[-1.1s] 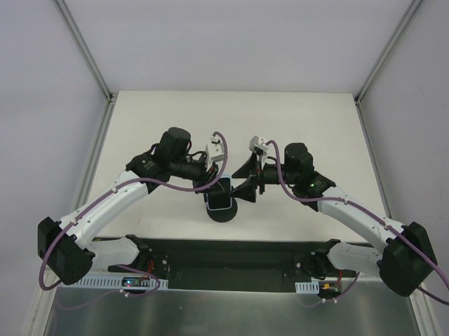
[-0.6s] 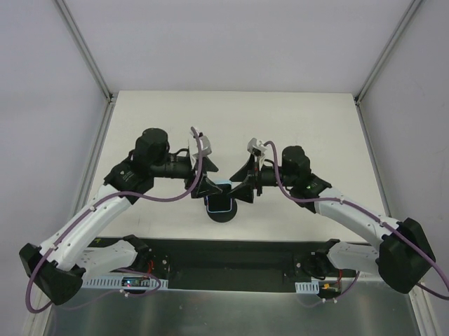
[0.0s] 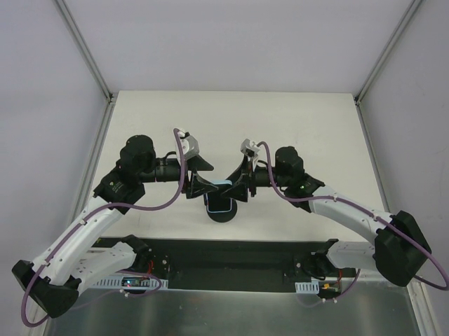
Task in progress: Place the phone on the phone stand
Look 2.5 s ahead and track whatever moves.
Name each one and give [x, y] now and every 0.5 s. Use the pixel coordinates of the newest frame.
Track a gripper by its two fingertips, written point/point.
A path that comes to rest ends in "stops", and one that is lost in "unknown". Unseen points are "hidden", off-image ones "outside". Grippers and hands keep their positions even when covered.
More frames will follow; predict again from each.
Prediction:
phone with light blue case: [219, 196] [221, 198] [224, 202] [226, 205] stops
black phone stand with round base: [221, 207] [223, 209] [227, 213] stops
robot's left gripper: [215, 168]/[219, 185] [213, 165]/[219, 181] [213, 164]/[219, 180] [213, 163]/[219, 181] [212, 161]/[219, 181] [200, 155]/[212, 176]
robot's right gripper: [221, 194]/[223, 183] [217, 186]/[217, 185] [224, 196]/[224, 194] [225, 198]/[225, 196] [228, 212]/[233, 191] [263, 198]/[281, 182]

